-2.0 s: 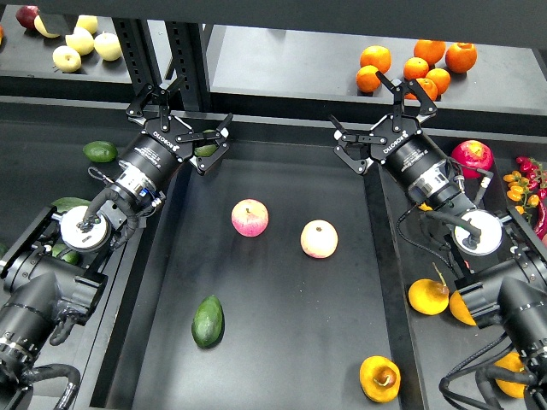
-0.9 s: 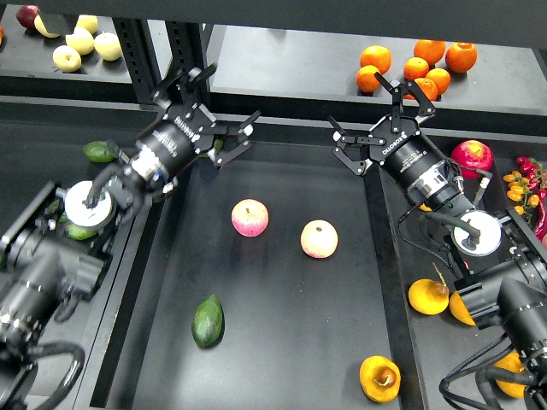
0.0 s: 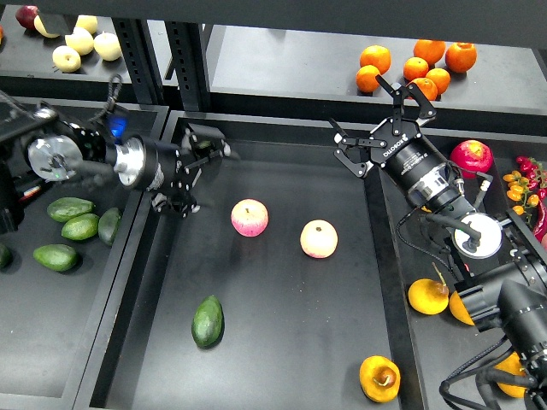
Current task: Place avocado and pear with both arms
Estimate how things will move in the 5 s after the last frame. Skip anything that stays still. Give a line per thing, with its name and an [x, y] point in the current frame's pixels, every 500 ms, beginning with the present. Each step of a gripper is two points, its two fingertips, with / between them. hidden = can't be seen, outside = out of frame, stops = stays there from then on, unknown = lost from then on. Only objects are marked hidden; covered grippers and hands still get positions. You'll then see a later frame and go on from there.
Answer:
dark green avocado: [208, 322] [208, 322] [208, 322] [208, 322] [208, 322] [208, 322] [208, 322] [211, 308] [215, 287] [193, 241] [142, 212]
robot's left gripper: [231, 174]/[204, 213] [244, 248]/[204, 267] [237, 280]/[196, 291] [220, 301]/[178, 309] [222, 307]/[180, 315] [221, 318]/[179, 325] [219, 321]/[180, 329] [214, 324]/[193, 329] [218, 293]/[200, 298] [200, 242]/[182, 249] [150, 215]/[131, 224]
robot's right gripper: [387, 84]/[343, 120] [387, 96]/[344, 132] [387, 101]/[345, 136] [387, 102]/[345, 137] [387, 103]/[344, 138] [387, 103]/[344, 138] [387, 104]/[344, 139] [386, 108]/[344, 142] stops

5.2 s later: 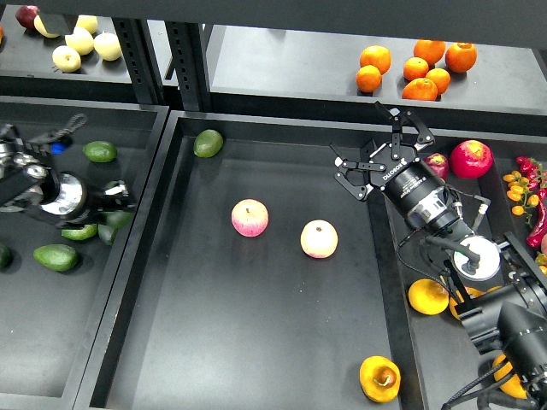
dark green avocado: [117, 205] [48, 216] [23, 232] [11, 246] [12, 257] [15, 259] [16, 275] [18, 320] [20, 317] hidden hidden
robot's left gripper: [121, 209]/[101, 219] [53, 219]/[31, 230] [24, 235]/[1, 249] [12, 251]/outside [14, 261]/outside [18, 261]/outside [24, 258]/outside [56, 217]/[33, 249] [125, 146]/[127, 187] [184, 84]/[206, 129] [168, 45]/[215, 91]

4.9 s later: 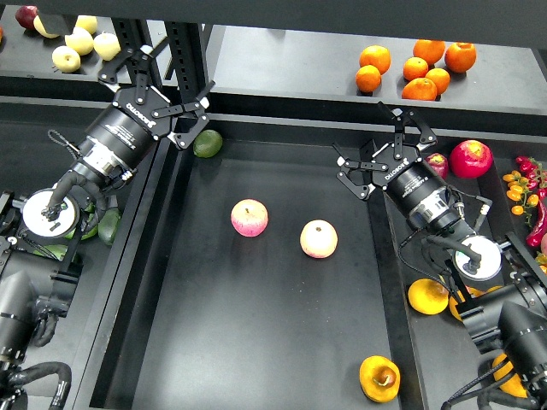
robot's left gripper: [180, 50]/[220, 94] [142, 61]/[196, 97] [147, 77]/[199, 111] [151, 86]/[202, 119] [150, 90]/[201, 123] [149, 94]/[200, 127] [149, 96]/[200, 129] [151, 99]/[201, 131] stops
robot's right gripper: [388, 110]/[346, 144] [384, 113]/[343, 148] [357, 118]/[323, 159] [386, 119]/[372, 173] [409, 143]/[414, 195] [422, 183]/[434, 231] [413, 261]/[437, 304] [404, 313]/[435, 352] [397, 335]/[429, 373] [384, 342]/[414, 379] [381, 354]/[407, 384]

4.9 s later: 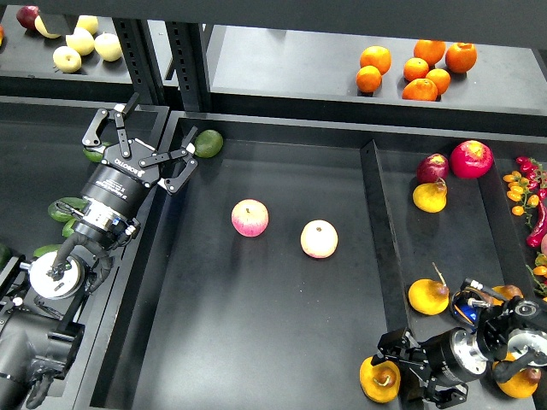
yellow pear: [379, 379] [373, 366] [363, 339] [377, 310] [423, 297] [454, 344] [455, 356] [455, 372] stops
robot's left gripper: [151, 102]/[201, 134] [151, 102]/[201, 134] [151, 106]/[201, 138] [152, 109]/[202, 141] [152, 108]/[202, 141] [152, 108]/[202, 140] [152, 108]/[202, 140] [152, 111]/[202, 143] [152, 114]/[201, 146] [152, 113]/[201, 145] [153, 105]/[203, 138]
robot's right gripper: [382, 351]/[409, 382] [379, 358]/[388, 369] [375, 331]/[376, 332] [382, 292]/[383, 294] [440, 290]/[441, 292] [470, 333]/[471, 336] [472, 349]/[474, 354] [470, 350]/[477, 379] [477, 322]/[487, 364] [480, 198]/[469, 240] [398, 119]/[368, 158]

